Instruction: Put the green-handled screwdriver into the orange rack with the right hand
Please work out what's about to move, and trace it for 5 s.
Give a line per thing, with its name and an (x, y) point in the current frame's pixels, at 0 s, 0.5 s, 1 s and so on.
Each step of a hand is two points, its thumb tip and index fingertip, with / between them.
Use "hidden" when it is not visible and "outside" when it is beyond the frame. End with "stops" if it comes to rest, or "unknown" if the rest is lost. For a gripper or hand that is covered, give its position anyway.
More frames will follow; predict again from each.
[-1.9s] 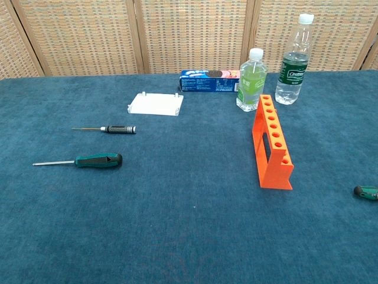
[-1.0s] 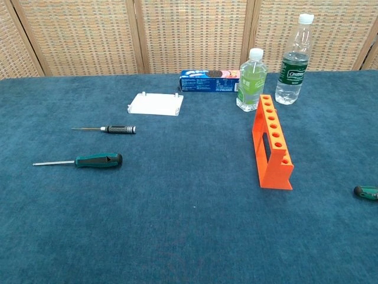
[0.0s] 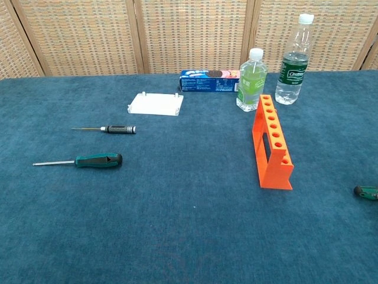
green and black handled screwdriver: (367, 193) (367, 193) (367, 193) (367, 193) (367, 193) (367, 193) (368, 195) (368, 193) (369, 153) (377, 82) (373, 72)
right robot hand: outside (377, 189)/(363, 167) (377, 192)/(373, 167) (377, 196)/(370, 172) (374, 200)/(365, 175) (375, 204)/(366, 180) (373, 207)/(370, 187) (370, 205)/(369, 186) (366, 166)/(367, 146) (377, 95)/(377, 78) (369, 51)/(377, 41)

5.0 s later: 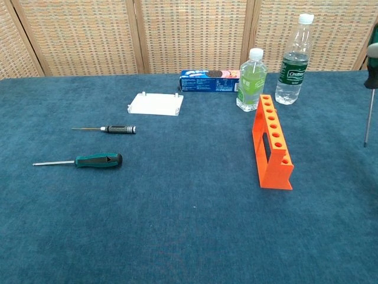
green and black handled screwdriver: (373, 72) (337, 46) (312, 28) (301, 31) (308, 24) (324, 14) (327, 21) (325, 30) (324, 37) (319, 41) (315, 47)
right robot hand: (369, 51)/(377, 41) (337, 19)/(348, 13) (315, 3)/(327, 1) (305, 0)/(318, 0) (316, 0)/(329, 0) (332, 0)/(345, 0) (337, 0)/(349, 0) (337, 1)/(350, 0) (335, 4)/(349, 1) (330, 10)/(345, 7) (325, 17)/(340, 14)

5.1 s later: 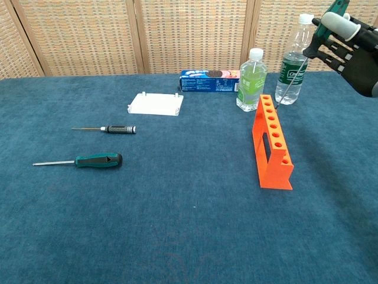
green and black handled screwdriver: (314, 48) (311, 52) (309, 58) (306, 62) (301, 70) (296, 78) (288, 86) (281, 97) (276, 114) (281, 114) (282, 114)
right robot hand: (324, 18)/(339, 15) (318, 24)/(334, 20) (316, 31)/(332, 26) (312, 36)/(328, 31) (307, 43)/(322, 38) (301, 53)/(316, 47) (294, 62)/(308, 54) (286, 69)/(297, 60) (286, 71)/(288, 62) (291, 76)/(290, 65) (292, 79)/(289, 67)

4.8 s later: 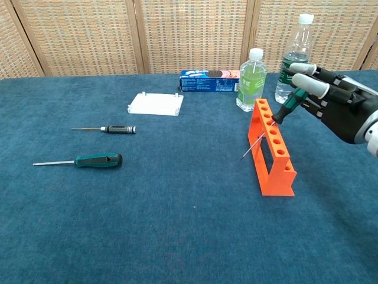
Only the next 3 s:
green and black handled screwdriver: (282, 114) (281, 114) (279, 115) (277, 115) (276, 116) stops
right robot hand: (294, 79)/(291, 67) (290, 79)/(287, 67) (285, 79)/(280, 67) (281, 82)/(277, 69) (281, 85)/(276, 71) (281, 87)/(277, 72) (286, 83)/(282, 69)

